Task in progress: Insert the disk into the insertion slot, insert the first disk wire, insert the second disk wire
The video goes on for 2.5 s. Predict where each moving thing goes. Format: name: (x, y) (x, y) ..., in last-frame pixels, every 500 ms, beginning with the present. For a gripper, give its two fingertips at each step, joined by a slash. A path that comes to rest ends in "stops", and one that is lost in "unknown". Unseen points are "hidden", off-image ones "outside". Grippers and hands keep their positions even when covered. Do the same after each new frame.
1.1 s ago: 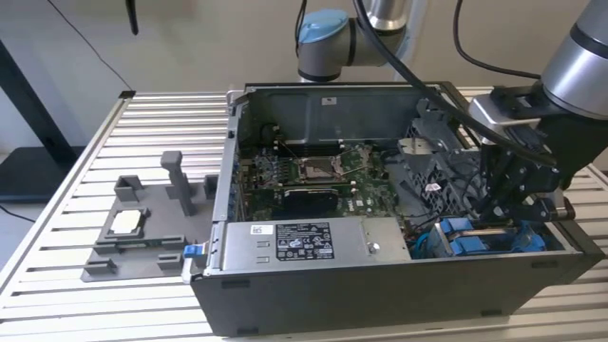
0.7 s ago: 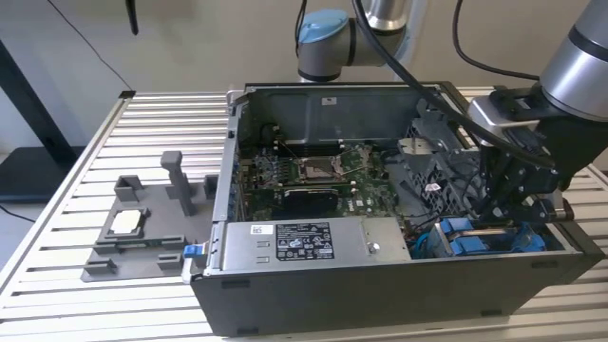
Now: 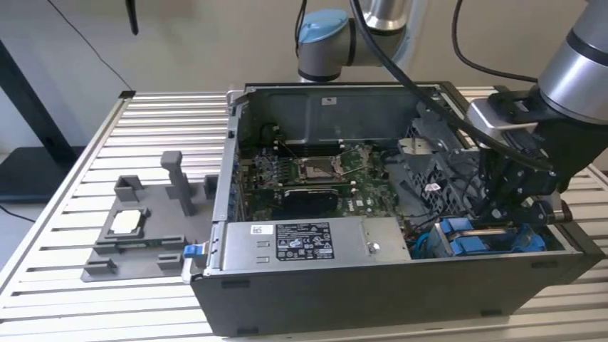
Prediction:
gripper: (481, 213)/(483, 217) (481, 213)/(484, 218) (481, 209)/(487, 218) (485, 203)/(491, 212) (489, 198)/(495, 207) (491, 195)/(496, 205)

